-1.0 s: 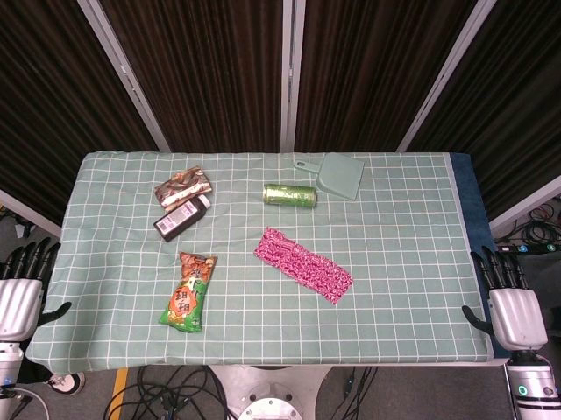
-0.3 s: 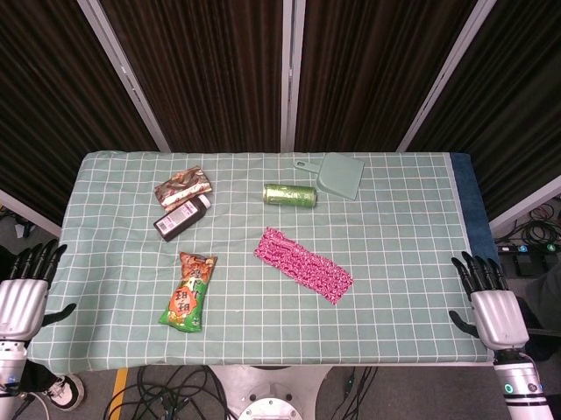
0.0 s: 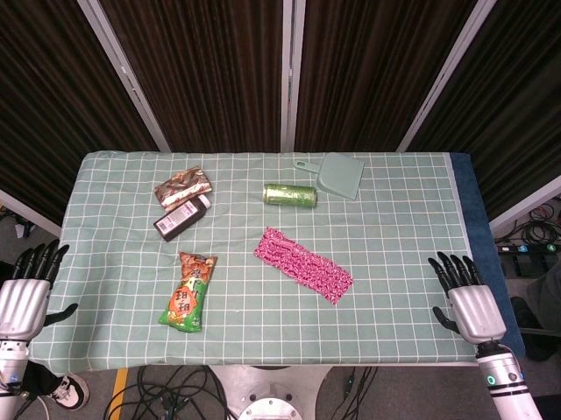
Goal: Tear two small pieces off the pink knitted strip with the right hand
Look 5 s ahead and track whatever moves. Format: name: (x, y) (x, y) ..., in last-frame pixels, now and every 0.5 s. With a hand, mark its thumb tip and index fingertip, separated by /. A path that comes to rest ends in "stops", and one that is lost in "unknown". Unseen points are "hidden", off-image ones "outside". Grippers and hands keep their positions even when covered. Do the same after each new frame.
small pink patterned piece: (337, 288) (337, 288) (337, 288) (337, 288) (337, 288) (342, 282) (362, 277) (387, 276) (394, 276) stops
left robot hand: (78, 304)/(69, 245) (73, 304)/(61, 244) (63, 304)/(48, 245) (62, 304)/(47, 245) (64, 304)/(50, 244) (65, 304)/(51, 245) (66, 304)/(54, 245) (69, 304)/(59, 244) (69, 303)/(59, 243) (67, 303)/(54, 243) (63, 304)/(50, 244)
right robot hand: (433, 307)/(429, 258) (394, 307)/(368, 262) (355, 316)/(328, 279) (356, 318)/(331, 280) (359, 321)/(337, 286) (364, 316)/(344, 282) (381, 314)/(364, 278) (405, 312)/(389, 276) (401, 309)/(382, 271) (370, 309)/(352, 273) (361, 308)/(343, 274)

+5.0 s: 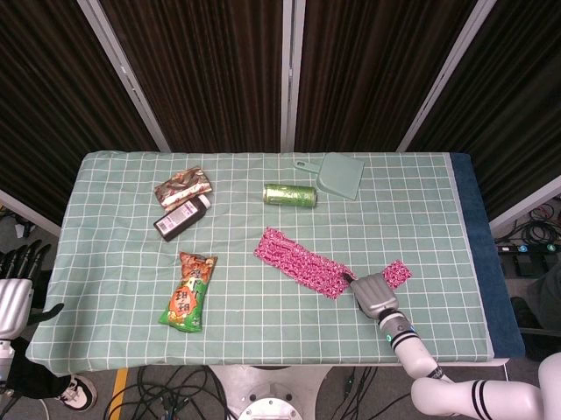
small pink patterned piece: (339, 283) (335, 292) (335, 293) (332, 294) (327, 298) (322, 304) (312, 312) (300, 319) (292, 319) stops
left robot hand: (63, 304)/(50, 244) (65, 301)/(52, 241) (62, 300)/(48, 240) (62, 300)/(48, 240) (63, 300)/(49, 240) (61, 299)/(47, 239) (60, 298)/(44, 238) (56, 297)/(38, 237) (51, 297)/(31, 235) (52, 297)/(32, 236) (58, 300)/(41, 239)
right robot hand: (361, 308)/(343, 274) (359, 319)/(340, 285) (360, 327)/(339, 292) (365, 320)/(344, 285) (359, 324)/(340, 290) (355, 331)/(334, 296) (345, 338)/(325, 304) (337, 344)/(312, 311) (330, 341)/(305, 307) (350, 324)/(327, 287) (419, 307)/(408, 260)

